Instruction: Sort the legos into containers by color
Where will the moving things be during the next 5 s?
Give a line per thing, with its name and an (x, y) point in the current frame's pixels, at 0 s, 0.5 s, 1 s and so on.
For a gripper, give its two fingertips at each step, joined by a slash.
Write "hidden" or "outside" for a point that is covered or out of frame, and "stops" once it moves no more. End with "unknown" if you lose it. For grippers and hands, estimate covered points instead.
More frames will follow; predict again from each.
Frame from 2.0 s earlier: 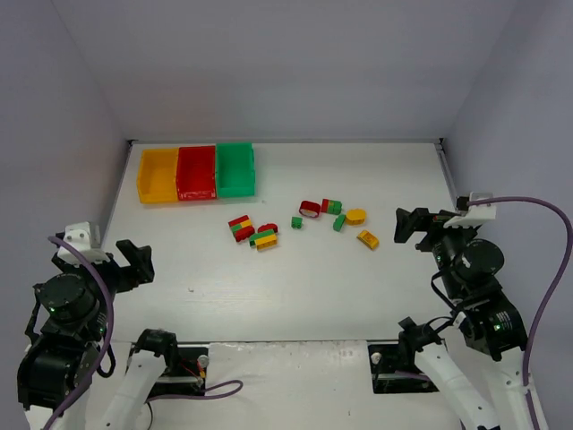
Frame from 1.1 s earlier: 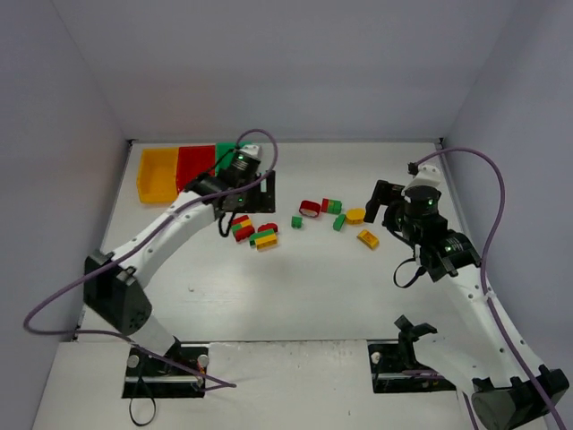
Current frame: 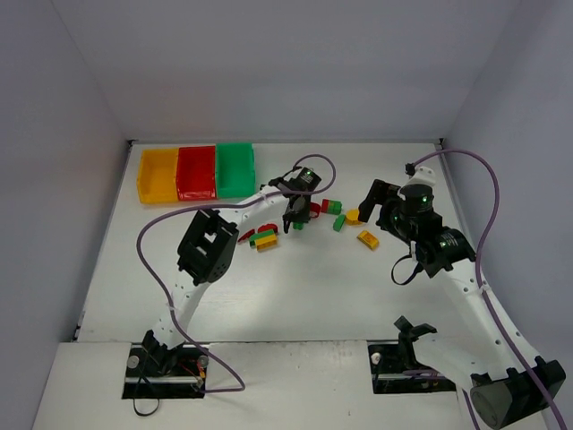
small square green brick: (298, 224) hidden (233, 169) hidden (234, 171) (234, 171) (234, 171) (234, 171) hidden (239, 170) (239, 170)
oblong green brick: (339, 222) (339, 222) (339, 222) (339, 222) (339, 222) hidden hidden hidden hidden (227, 168) (227, 168)
left gripper: (292, 223)/(304, 223) (246, 167)/(259, 166) (226, 161)/(242, 160) (250, 170)/(269, 171) (313, 212)/(329, 216) (324, 222)/(337, 226) (308, 214)/(318, 218) (232, 161)/(242, 161) (242, 171)/(260, 171) (307, 198)/(327, 202) (303, 204)/(323, 207)
right gripper: (361, 220)/(381, 226) (361, 220)/(381, 226) (360, 220)/(380, 226) (362, 224)/(381, 229) (368, 229)/(387, 236) (371, 233)/(390, 241) (372, 236)/(392, 244) stops

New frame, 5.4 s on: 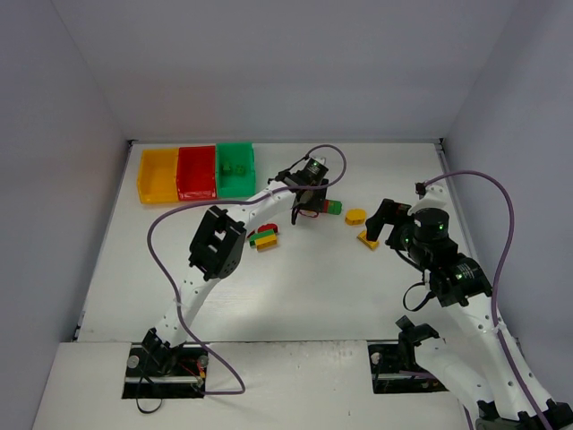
red oval brick with printed face: (310, 210) (290, 216) (192, 252) (105, 291) (69, 329) (68, 331) (68, 331) (68, 331) hidden (67, 333) (67, 333)
left gripper: (300, 209)/(321, 211) (286, 208)/(307, 210) (236, 185)/(257, 186) (188, 173)/(209, 173) (145, 209)/(167, 207) (101, 254)/(123, 254) (76, 276)/(103, 283) (61, 289)/(92, 300) (52, 287)/(76, 307) (56, 304)/(79, 319) (59, 313)/(81, 326)
right gripper: (370, 239)/(389, 245) (370, 239)/(389, 245) (369, 239)/(389, 245) (367, 240)/(387, 245) (358, 241)/(380, 245) (354, 242)/(377, 245) (355, 247)/(378, 249) (355, 250)/(379, 252) (355, 254)/(377, 255) stops

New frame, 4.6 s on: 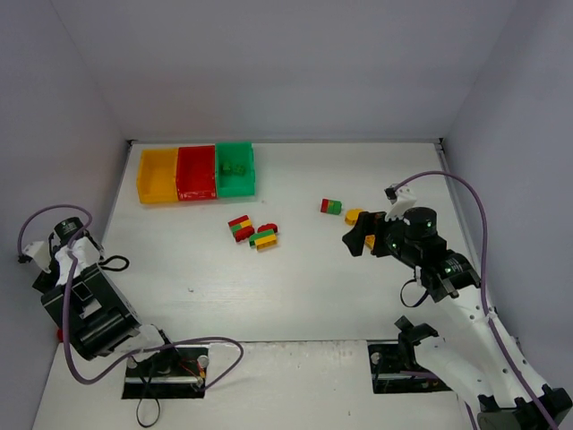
left gripper: (58, 309)/(81, 322) (58, 312)/(80, 324) (54, 298)/(80, 307) (61, 279)/(92, 285) (64, 291)/(94, 290) (67, 304)/(96, 295) (66, 320)/(91, 307) (65, 335)/(83, 317) (65, 336)/(81, 319) (65, 337)/(79, 321) (65, 338)/(77, 322)
right gripper: (353, 254)/(375, 256) (353, 255)/(375, 256) (352, 257)/(374, 257) (352, 261)/(373, 261) (351, 264)/(373, 264) stops

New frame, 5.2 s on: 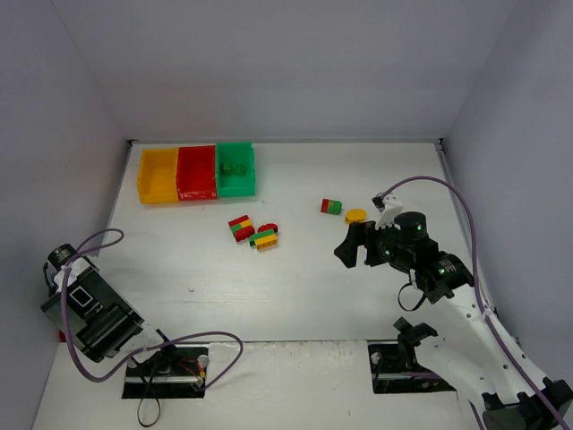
red oval brick with printed face: (69, 332) (69, 332) (69, 332) (66, 315) (63, 298) hidden hidden (92, 286) hidden (90, 284) (90, 284)
left gripper: (64, 338)/(76, 322) (64, 338)/(76, 322) (64, 338)/(75, 322) (60, 316)/(74, 304) (71, 274)/(91, 268) (90, 244)/(113, 246) (77, 250)/(105, 262) (73, 265)/(100, 277) (75, 278)/(100, 288) (77, 271)/(104, 278) (80, 264)/(110, 260)

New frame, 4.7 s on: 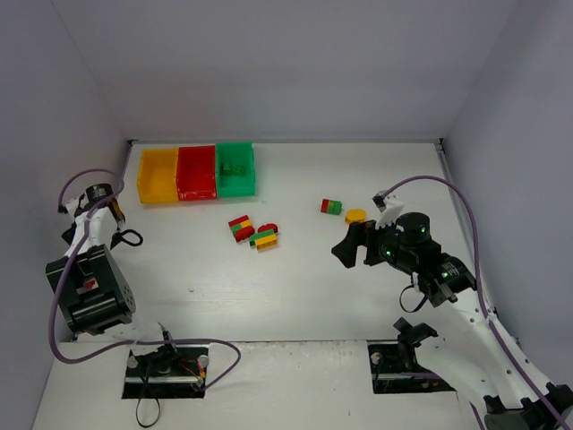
left gripper: (78, 261)/(107, 266) (81, 267)/(113, 255) (84, 277)/(115, 259) (84, 283)/(111, 265) (84, 288)/(109, 268) (84, 288)/(108, 267) (84, 288)/(107, 267) (84, 288)/(107, 267) (84, 288)/(106, 269) stops

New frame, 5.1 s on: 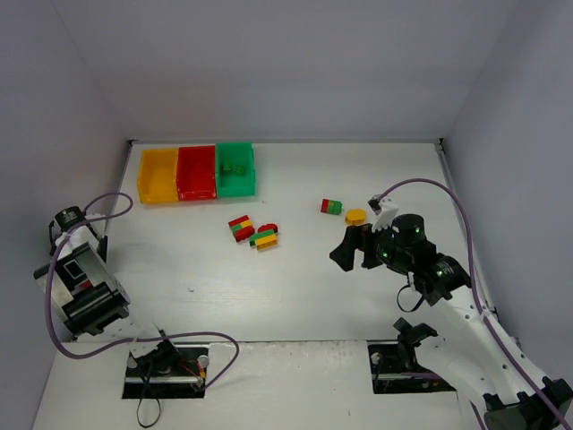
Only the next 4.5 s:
red oval brick with printed face: (89, 283) (89, 283) hidden (120, 258) (165, 196) (199, 162) hidden hidden hidden hidden
left gripper: (84, 288)/(102, 271) (84, 288)/(97, 273) (89, 282)/(105, 270) (113, 263)/(131, 255) (157, 198)/(176, 196) (188, 165)/(208, 165) (201, 164)/(226, 165) (223, 195)/(248, 197) (232, 211)/(256, 210) (238, 220)/(260, 218)
right gripper: (345, 271)/(365, 268) (345, 271)/(365, 268) (347, 271)/(368, 268) (348, 272)/(370, 269) (348, 270)/(370, 267) (348, 262)/(370, 263) (347, 258)/(369, 259) (345, 248)/(366, 249) (355, 234)/(372, 238) (355, 233)/(372, 237)

